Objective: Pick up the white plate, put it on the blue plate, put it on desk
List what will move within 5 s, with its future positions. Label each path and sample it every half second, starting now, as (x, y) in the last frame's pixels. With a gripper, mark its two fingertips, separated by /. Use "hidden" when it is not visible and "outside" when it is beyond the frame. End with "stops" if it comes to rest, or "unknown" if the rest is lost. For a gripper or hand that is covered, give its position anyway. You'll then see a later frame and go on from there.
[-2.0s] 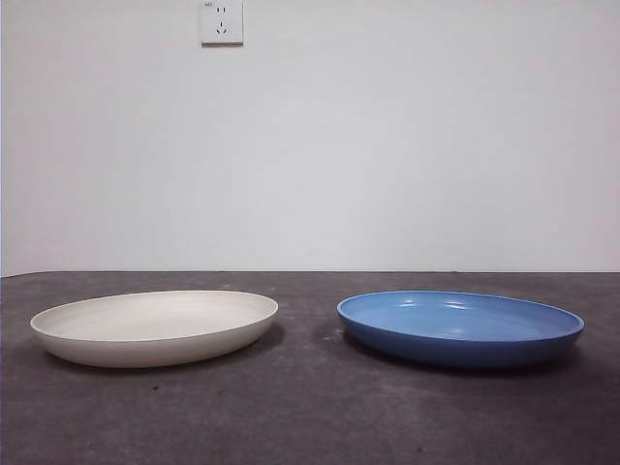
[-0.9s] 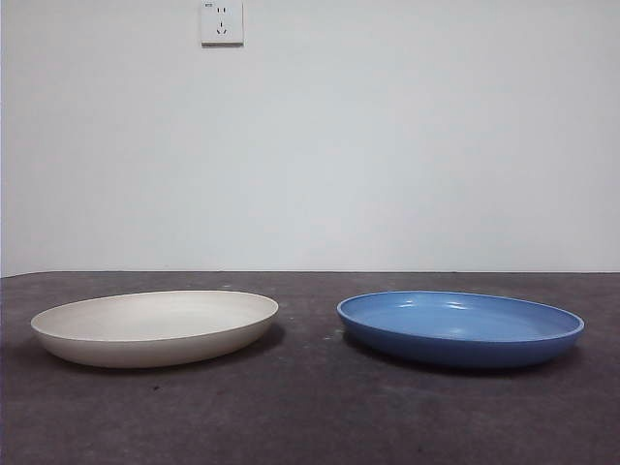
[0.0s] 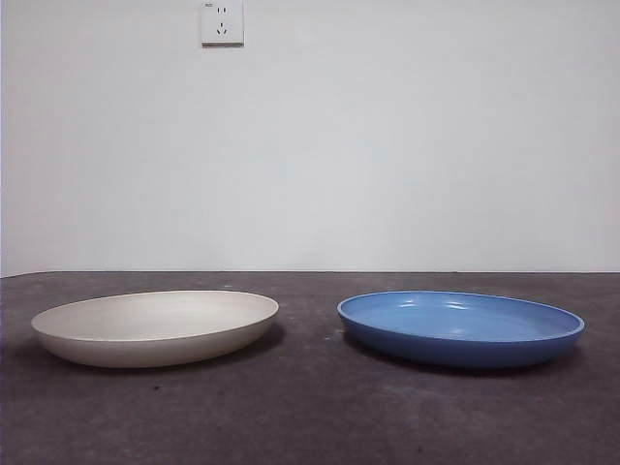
white plate: (154, 328) (154, 328) (154, 328) (154, 328) (154, 328) (154, 328) (162, 327) (163, 298) (225, 200) (335, 164) (420, 230)
left gripper: outside outside (0, 82)/(42, 67) (1, 193)/(83, 179) (23, 279)/(108, 264) (30, 329)/(114, 318) (54, 324)/(77, 330) (58, 266)/(79, 272) (123, 185)/(139, 188) (232, 160)/(246, 158) (312, 222)/(323, 221)

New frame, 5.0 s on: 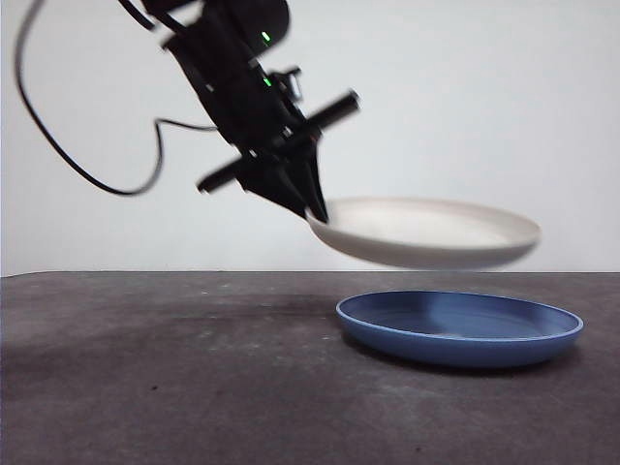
white plate: (423, 232) (450, 304) (457, 310) stops
left gripper: (315, 225)/(326, 224) (336, 290)/(347, 289) (328, 277)/(368, 263) (288, 122)/(328, 98) (194, 23)/(221, 11) (153, 38)/(180, 0) (142, 52)/(170, 0) stops
right gripper: outside outside outside outside outside outside outside outside (566, 210)/(613, 228) (535, 283)/(595, 302) (532, 308)/(581, 322)

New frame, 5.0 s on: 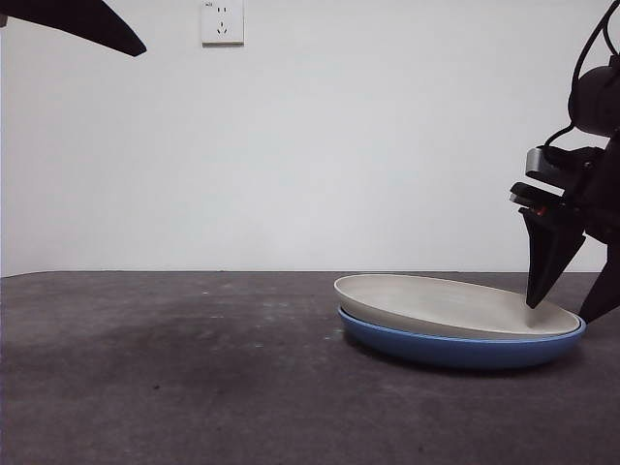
white plate: (457, 310) (457, 310) (457, 308) (447, 262) (386, 220) (307, 250) (302, 294) (301, 310) stops
blue plate: (462, 330) (462, 330) (462, 328) (453, 278) (391, 238) (311, 268) (307, 313) (305, 328) stops
right gripper: (531, 307)/(581, 322) (549, 323)/(569, 327) (550, 317)/(565, 320) (539, 257)/(553, 260) (482, 218)/(494, 220) (408, 247)/(421, 249) (403, 298)/(415, 300) (386, 304)/(426, 321) (387, 222)/(434, 243) (433, 106)/(481, 135) (503, 42)/(551, 86)

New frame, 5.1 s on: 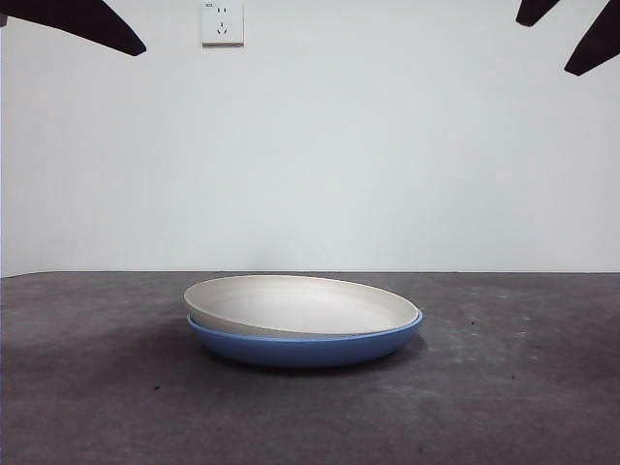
left gripper: (142, 52)/(170, 0) (143, 52)/(169, 0) (154, 29)/(164, 10) (156, 24)/(162, 15) (156, 24)/(162, 15) outside outside outside outside outside outside
right gripper: (523, 24)/(572, 73) (520, 22)/(567, 71) (543, 43)/(556, 57) stops

